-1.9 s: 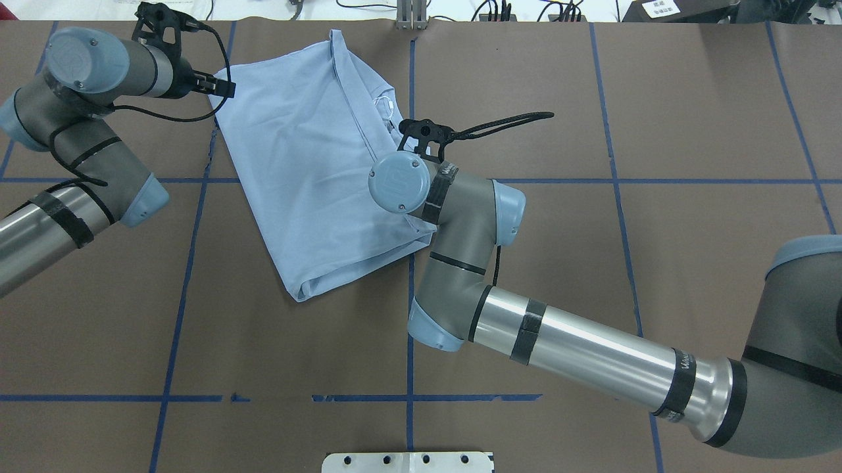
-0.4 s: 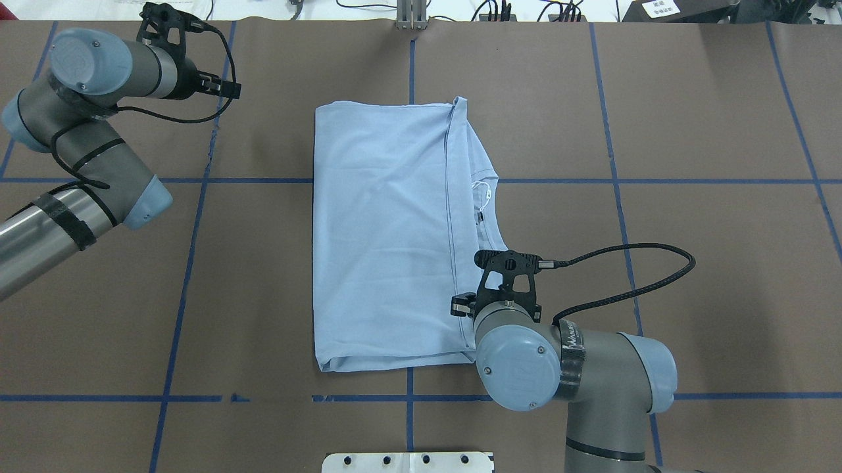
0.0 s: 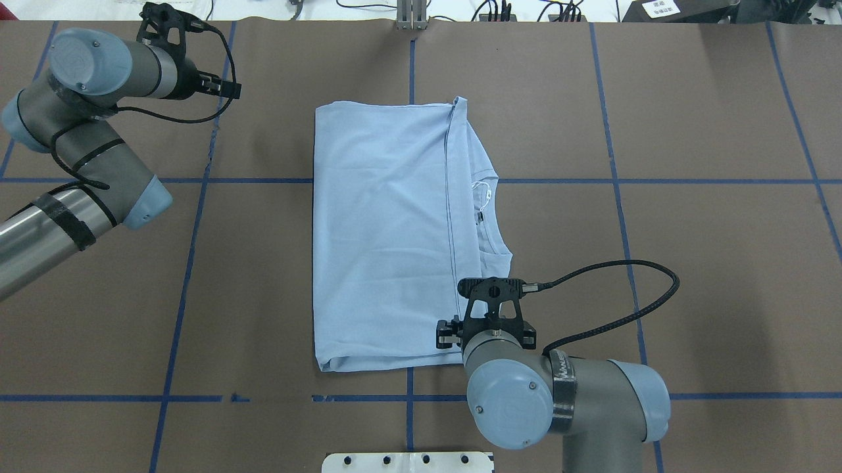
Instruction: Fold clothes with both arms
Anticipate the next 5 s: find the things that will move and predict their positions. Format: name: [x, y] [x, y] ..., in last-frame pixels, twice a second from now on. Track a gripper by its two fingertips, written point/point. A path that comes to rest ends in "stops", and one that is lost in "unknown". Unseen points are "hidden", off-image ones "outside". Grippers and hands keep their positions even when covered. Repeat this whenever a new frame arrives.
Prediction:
robot's right gripper: [462, 319]/[496, 319] [458, 335]/[487, 328] [465, 335]/[479, 328] [461, 349]/[475, 341] [464, 343]/[474, 338] [469, 328]/[469, 327] [499, 335]/[499, 335] [501, 360]/[503, 359] [481, 349]/[510, 345] [476, 315]/[526, 304] [478, 312]/[527, 300]

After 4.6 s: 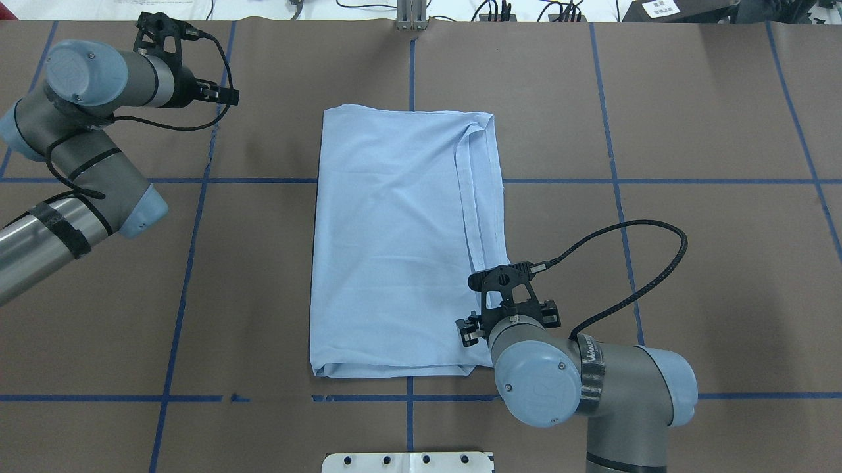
robot's left gripper: [193, 85]/[236, 96] [193, 86]/[236, 97] [194, 86]/[237, 98] [194, 86]/[237, 97] [195, 86]/[238, 97] [196, 88]/[238, 100] [194, 92]/[236, 103] [194, 91]/[236, 103] [207, 100]/[248, 109] [242, 180]/[282, 179] [271, 287]/[311, 276]
robot's right gripper: [476, 312]/[526, 300] [480, 312]/[529, 299] [501, 296]/[548, 284] [535, 264]/[582, 253] [489, 224]/[538, 215] [466, 200]/[511, 193] [476, 198]/[521, 189] [504, 191]/[548, 180] [494, 189]/[542, 182] [497, 217]/[545, 225] [505, 254]/[550, 273]

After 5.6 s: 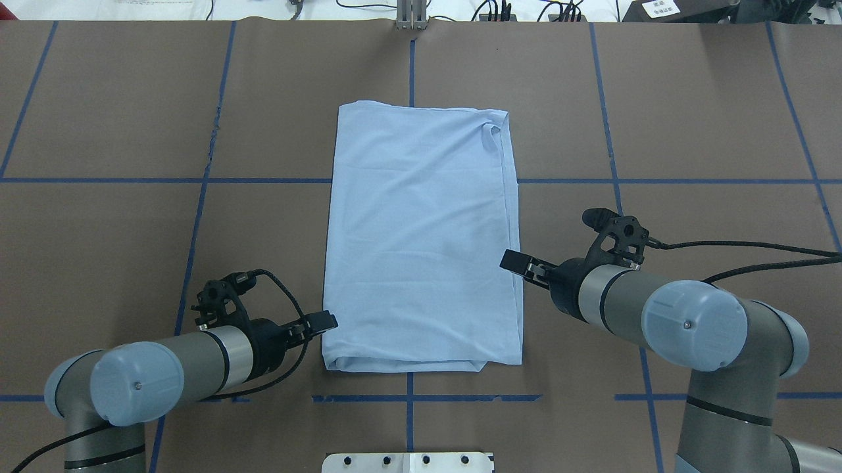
robot's left gripper: [307, 339]/[339, 323] [315, 342]/[345, 325] [320, 348]/[350, 332] [323, 355]/[353, 339] [327, 355]/[353, 341] [330, 354]/[353, 342] [342, 351]/[346, 349] stops
robot's right gripper: [505, 260]/[550, 279] [505, 260]/[550, 279] [506, 259]/[550, 279] [506, 259]/[550, 278] [506, 259]/[550, 278] [506, 259]/[550, 278] [501, 269]/[543, 290] [483, 309]/[518, 337] [465, 343]/[495, 371] [466, 343]/[491, 370] [462, 338]/[485, 363]

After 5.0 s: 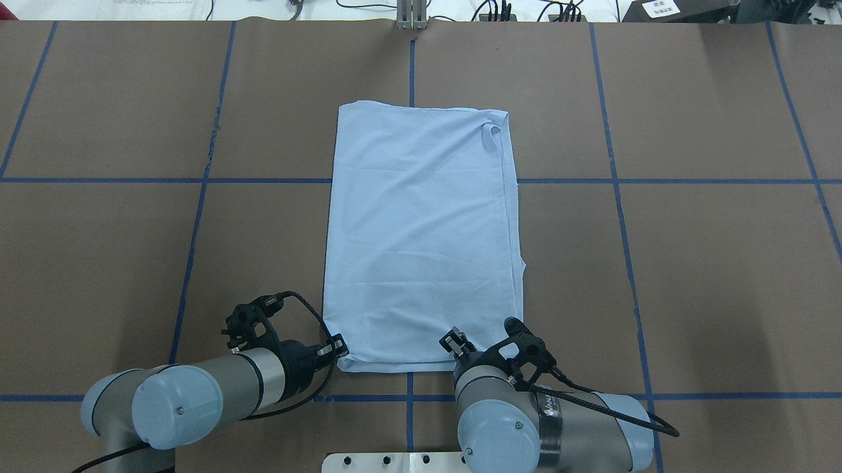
light blue shirt: [424, 238] [424, 238] [424, 238] [419, 249] [412, 270] [404, 298] [401, 284] [399, 277] [398, 271] stops
robot's left gripper: [345, 348]/[346, 347] [344, 348]/[346, 347] [345, 348]/[346, 347] [347, 347]/[348, 347] [316, 368]/[319, 367] [314, 346]/[316, 346] [321, 275]/[323, 274] [321, 224]/[322, 224] [323, 208]/[325, 207] [324, 207]/[326, 207] [308, 199]/[340, 194]
robot's right gripper: [461, 338]/[484, 363] [455, 338]/[476, 360] [464, 344]/[465, 345] [464, 335]/[465, 336] [493, 369]/[494, 370] [484, 354]/[485, 355] [456, 274]/[457, 275] [444, 225]/[445, 226] [444, 212]/[445, 213] [441, 209]/[442, 209] [424, 204]/[452, 215]

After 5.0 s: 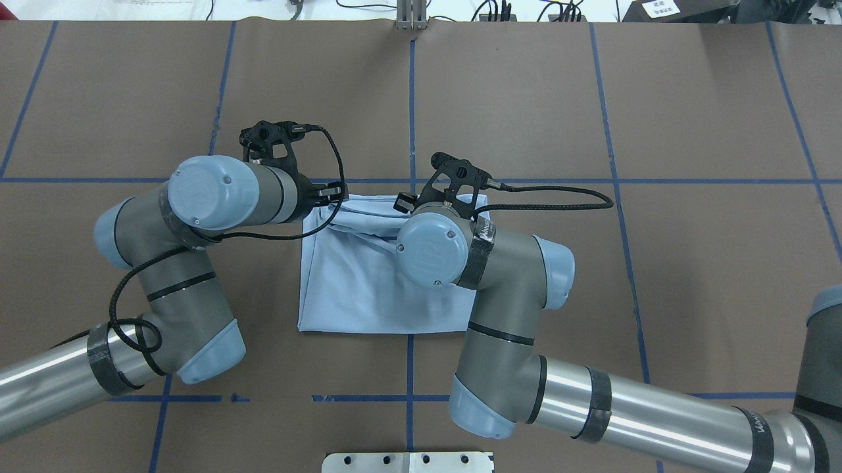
robot's left gripper: [307, 197]/[340, 193] [295, 192]/[342, 186] [294, 192]/[342, 187] [294, 192]/[342, 187] [293, 195]/[340, 190] [303, 223]/[349, 219] [306, 229]/[352, 225] [311, 225]/[356, 221] [299, 184]/[343, 180] [275, 139]/[319, 138] [296, 159]/[337, 153]
robot's right gripper: [423, 205]/[453, 216] [414, 232]/[462, 237] [427, 230]/[474, 230] [469, 185]/[514, 178] [471, 143]/[518, 136] [463, 142]/[510, 135] stops

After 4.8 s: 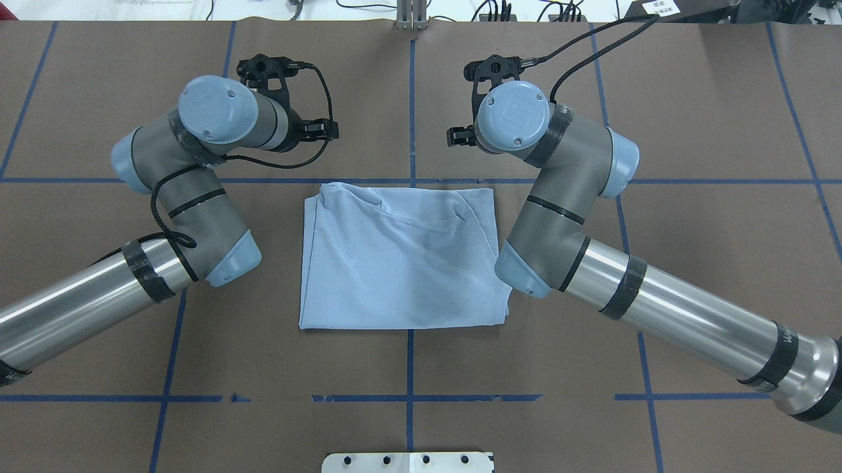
light blue shirt: [401, 258] [401, 258] [401, 258] [401, 258] [398, 255] [392, 252] [389, 250] stops
robot's left gripper: [286, 140]/[330, 137] [316, 176]/[336, 172] [323, 189]/[341, 185] [325, 191]/[330, 190] [317, 192]/[318, 191] [307, 180]/[308, 180] [288, 167]/[318, 165] [279, 166]/[324, 163] stops
robot's right gripper: [464, 139]/[511, 133] [465, 139]/[512, 134] [465, 139]/[512, 134] [465, 139]/[512, 134] [465, 139]/[512, 134] [464, 140]/[511, 135] [450, 154]/[497, 153] [434, 187]/[469, 187] [436, 194]/[464, 193] [444, 192]/[459, 192] [444, 195]/[459, 195]

